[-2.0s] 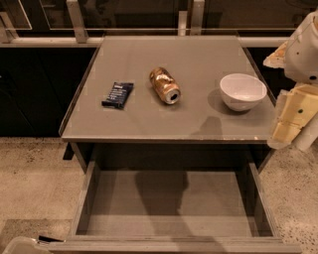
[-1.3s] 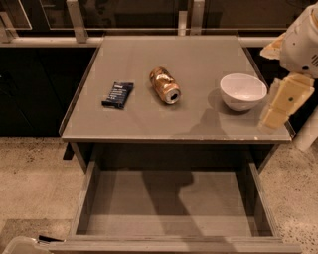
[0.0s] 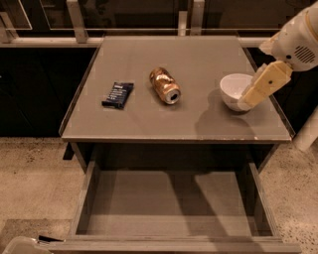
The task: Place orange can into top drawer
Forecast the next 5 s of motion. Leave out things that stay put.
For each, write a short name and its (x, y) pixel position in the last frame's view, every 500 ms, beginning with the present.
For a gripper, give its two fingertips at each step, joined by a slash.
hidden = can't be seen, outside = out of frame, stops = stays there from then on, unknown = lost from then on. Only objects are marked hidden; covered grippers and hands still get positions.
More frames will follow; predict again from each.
robot gripper: (241, 107)/(260, 48) (219, 104)/(243, 53) (197, 101)/(224, 54) (180, 99)/(207, 54) (168, 98)/(193, 56) (166, 98)/(190, 59) (162, 99)/(186, 63) (157, 101)/(180, 67) (156, 102)/(179, 68) (157, 98)/(172, 76) (158, 95)/(169, 79)

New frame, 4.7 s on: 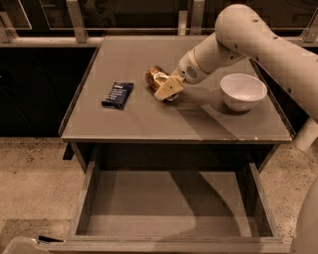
orange can: (162, 83) (161, 83) (160, 82) (161, 83) (168, 82) (179, 89) (193, 109) (203, 129) (204, 140) (202, 163) (201, 187)
robot gripper: (158, 96)/(170, 78) (159, 95)/(169, 80) (160, 94)/(168, 81) (163, 95)/(172, 81) (172, 96)/(181, 80) (182, 109)/(194, 87) (192, 131)/(208, 108) (198, 152)/(218, 129) (198, 163)/(219, 141) (196, 185)/(216, 167) (194, 207)/(214, 192)

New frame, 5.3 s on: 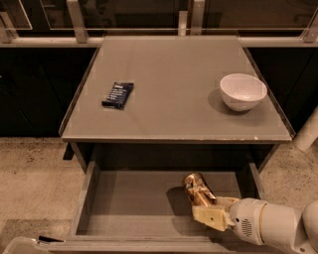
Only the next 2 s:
orange can: (200, 194) (198, 200) (197, 202) (193, 204) (189, 211)
robot gripper: (195, 213)/(212, 200) (193, 218)/(210, 206) (193, 219)/(209, 208) (189, 222)/(211, 208) (185, 228)/(217, 205)

